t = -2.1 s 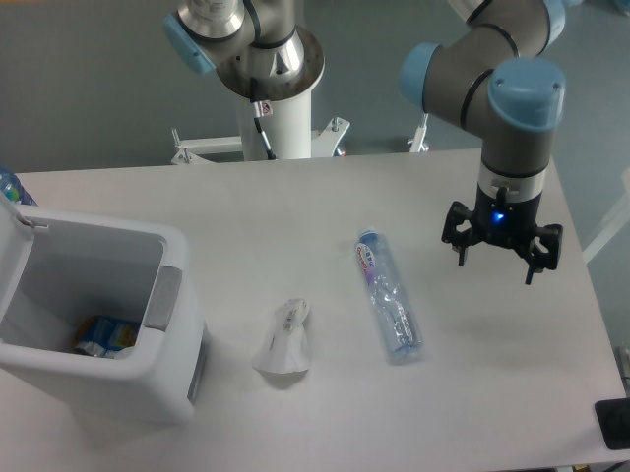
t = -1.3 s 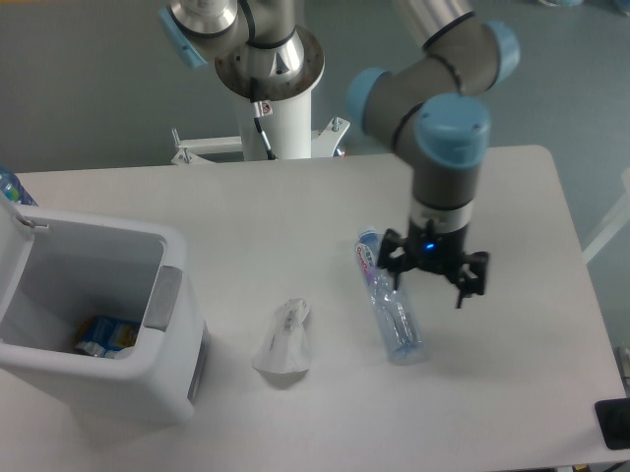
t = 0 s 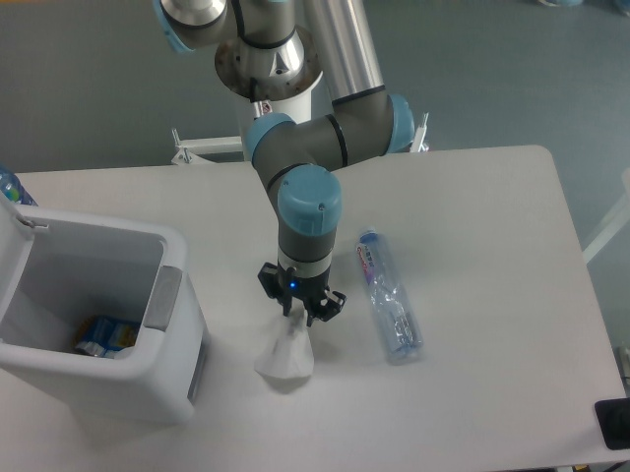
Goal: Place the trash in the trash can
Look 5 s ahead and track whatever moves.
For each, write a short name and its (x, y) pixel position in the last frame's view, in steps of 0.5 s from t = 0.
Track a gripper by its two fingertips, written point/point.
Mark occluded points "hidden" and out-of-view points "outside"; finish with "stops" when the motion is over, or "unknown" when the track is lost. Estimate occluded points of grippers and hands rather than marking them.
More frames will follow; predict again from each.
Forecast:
crumpled white wrapper: (286, 346) (319, 367) (320, 373) (262, 331) (148, 287) (108, 305) (112, 324) stops
gripper: (299, 315)/(299, 315) (322, 323)/(322, 323) (349, 351)/(349, 351) (276, 292)/(276, 292) (158, 226)/(158, 226) (144, 242)/(74, 199) (197, 253)/(122, 214) (363, 281)/(290, 269) (463, 300)/(402, 304) (438, 318)/(381, 320) (425, 326)/(371, 326)

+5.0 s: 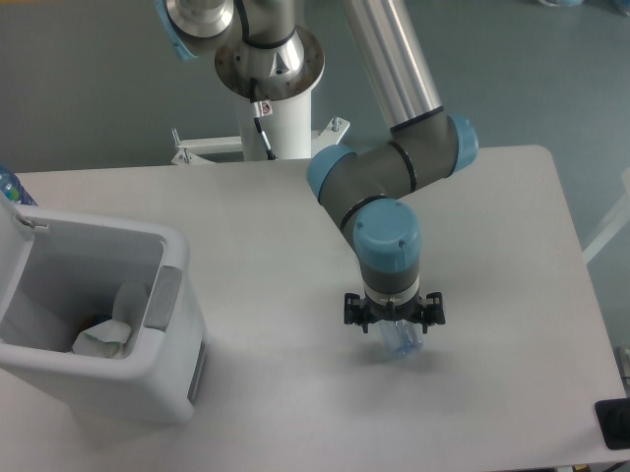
clear plastic bottle: (389, 296) (388, 296) (385, 299) (382, 301) (378, 312) (365, 338) (324, 335) (229, 304) (134, 292) (59, 310) (120, 310)
gripper: (425, 326)/(371, 326) (420, 329)/(369, 328) (416, 332)/(373, 332) (415, 343)/(382, 345) (409, 347)/(386, 348) (407, 387)/(381, 392) (361, 370)/(328, 367) (252, 326)/(212, 308) (159, 319)/(118, 298) (79, 351)/(40, 325) (81, 327)/(9, 268)

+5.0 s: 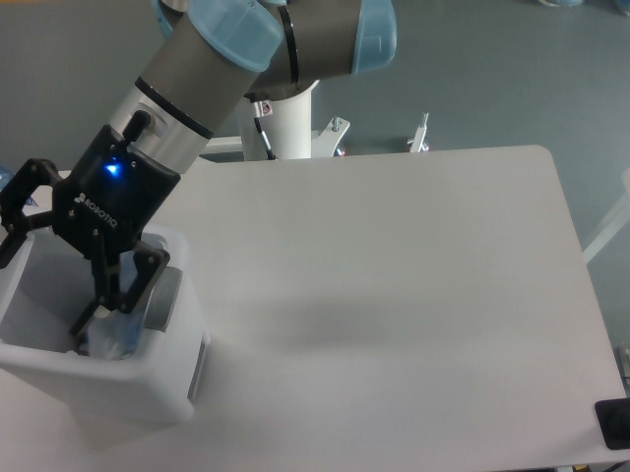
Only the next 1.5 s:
clear plastic bottle: (120, 310) (136, 314) stops
gripper: (81, 327)/(9, 268) (156, 304)/(76, 254) (338, 294)/(255, 277) (404, 237)/(338, 230)

